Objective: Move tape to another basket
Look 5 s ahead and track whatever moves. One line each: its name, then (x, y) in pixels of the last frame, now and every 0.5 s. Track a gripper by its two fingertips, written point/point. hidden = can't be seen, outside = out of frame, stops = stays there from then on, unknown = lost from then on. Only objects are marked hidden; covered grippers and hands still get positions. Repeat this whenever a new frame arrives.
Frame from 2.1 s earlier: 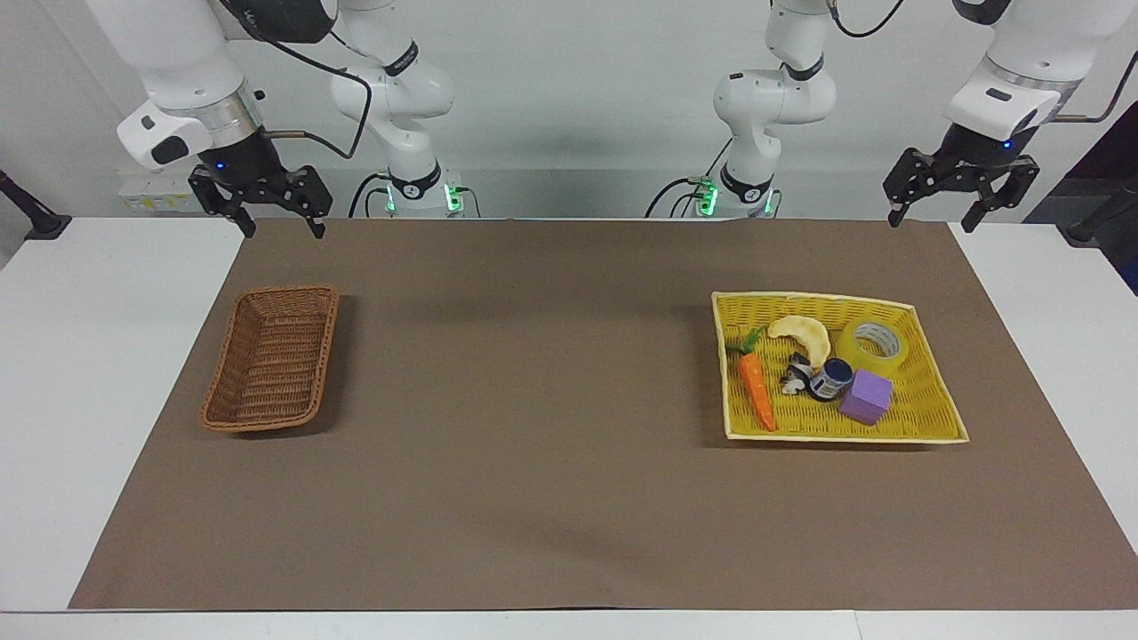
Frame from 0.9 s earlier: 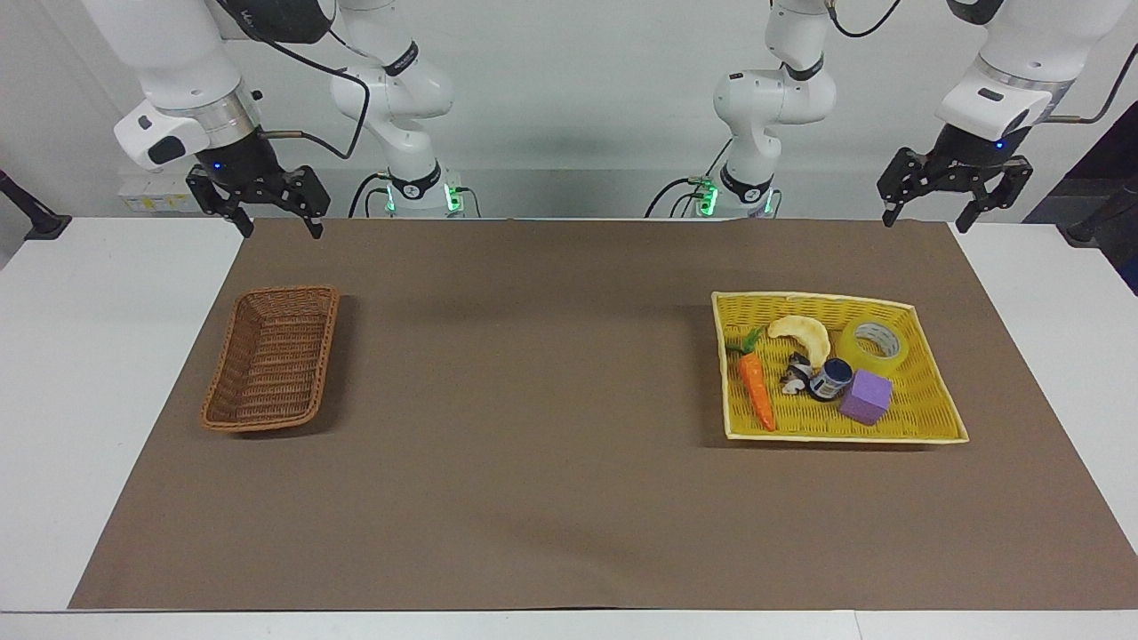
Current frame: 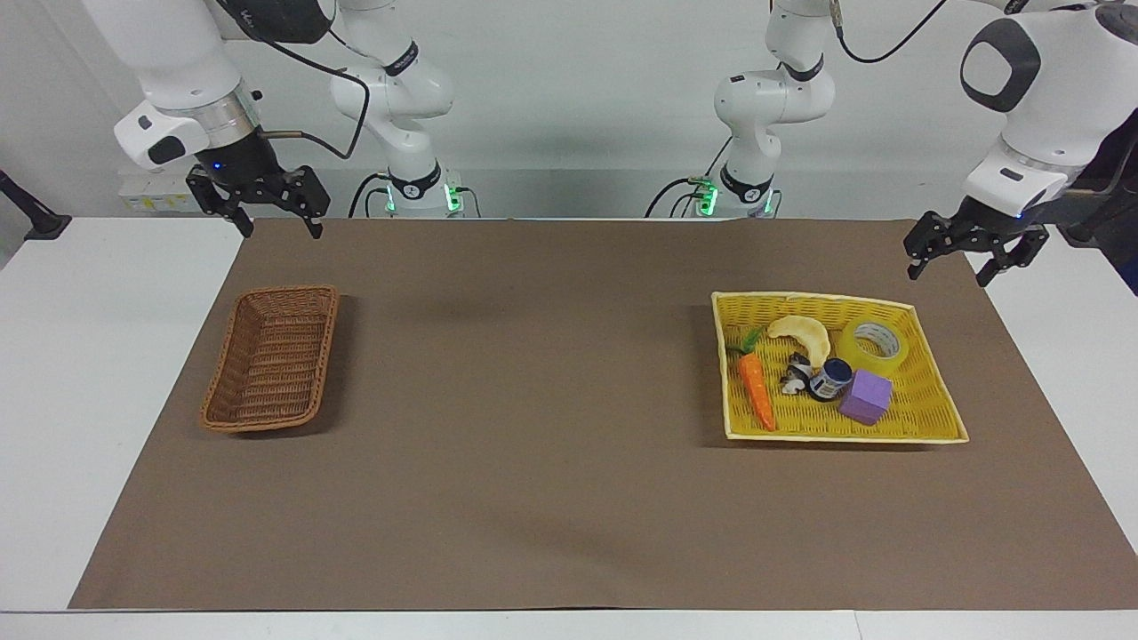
yellow tape roll: (873, 345) (873, 345) (873, 345) (873, 345) (873, 345) (870, 340) (875, 334) (826, 337) (697, 363) (629, 371) (596, 360)
robot's left gripper: (915, 280)/(979, 286) (896, 319)/(955, 338) (891, 358)/(943, 382) (880, 356)/(927, 382) (874, 349)/(913, 372) (885, 354)/(895, 361) (898, 334)/(911, 339) (814, 351)/(827, 354) (715, 369)/(727, 371) (654, 379)/(666, 381) (612, 363)/(623, 365)
robot's right gripper: (251, 232)/(316, 234) (251, 232)/(316, 234) (251, 232)/(316, 234) (252, 232)/(316, 234) (252, 232)/(316, 234) (256, 233)/(321, 234) (271, 241)/(334, 239) (309, 253)/(366, 244) (362, 294)/(411, 276) (434, 320)/(479, 296) (503, 351)/(548, 326)

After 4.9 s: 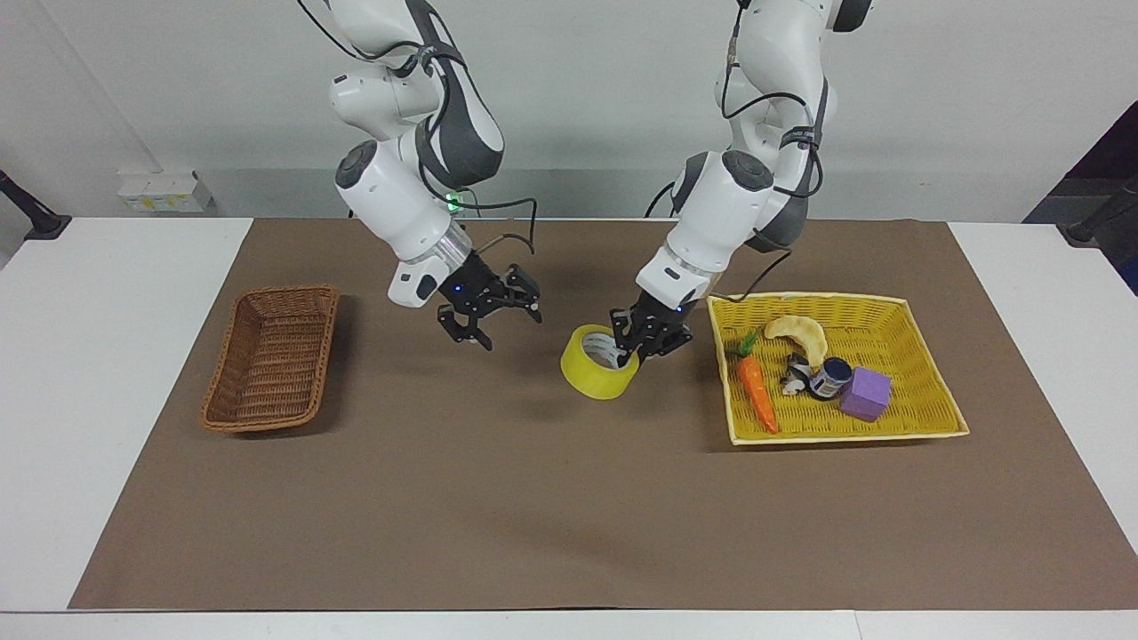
yellow tape roll: (599, 361) (587, 357) (581, 356) (581, 356) (578, 357) (578, 359) (580, 361) (552, 372) (528, 381) (518, 381) (438, 361)
robot's left gripper: (623, 367)/(634, 369) (608, 362)/(619, 364) (603, 360)/(615, 362) (601, 359)/(612, 361) (599, 359)/(610, 361) (600, 360)/(611, 362) (595, 347)/(640, 354) (686, 324)/(740, 329) (822, 287)/(885, 299) (871, 223)/(939, 233) (877, 222)/(944, 231)
robot's right gripper: (490, 344)/(535, 319) (513, 354)/(558, 328) (522, 359)/(568, 332) (533, 374)/(577, 349) (559, 373)/(577, 364) (567, 372)/(567, 372) (568, 373)/(568, 373) (545, 384)/(545, 384) (514, 395)/(514, 395) (465, 380)/(465, 380) (375, 363)/(375, 363)

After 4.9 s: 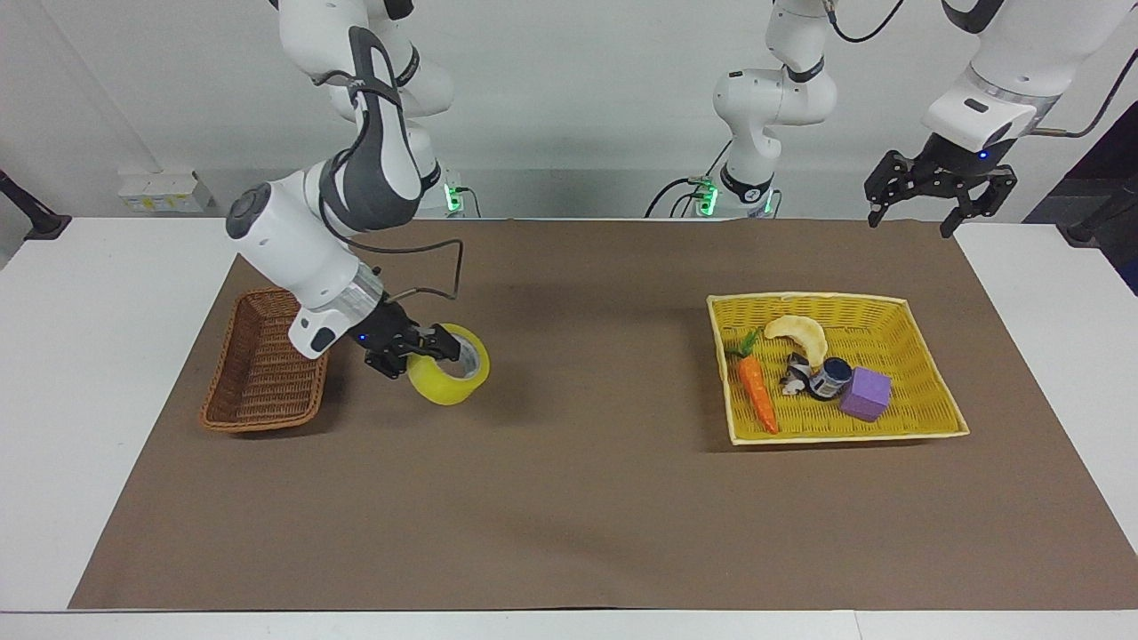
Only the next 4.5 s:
yellow tape roll: (448, 363) (351, 348) (286, 345) (281, 342) (279, 342) (274, 353) (265, 361) stops
robot's right gripper: (383, 365)/(383, 365) (297, 352)/(297, 352) (250, 334)/(250, 334) (241, 331)/(273, 338) (228, 333)/(281, 343) (230, 328)/(284, 337) (219, 338)/(274, 349) (240, 311)/(302, 316) (233, 266)/(299, 270) (247, 268)/(310, 274)

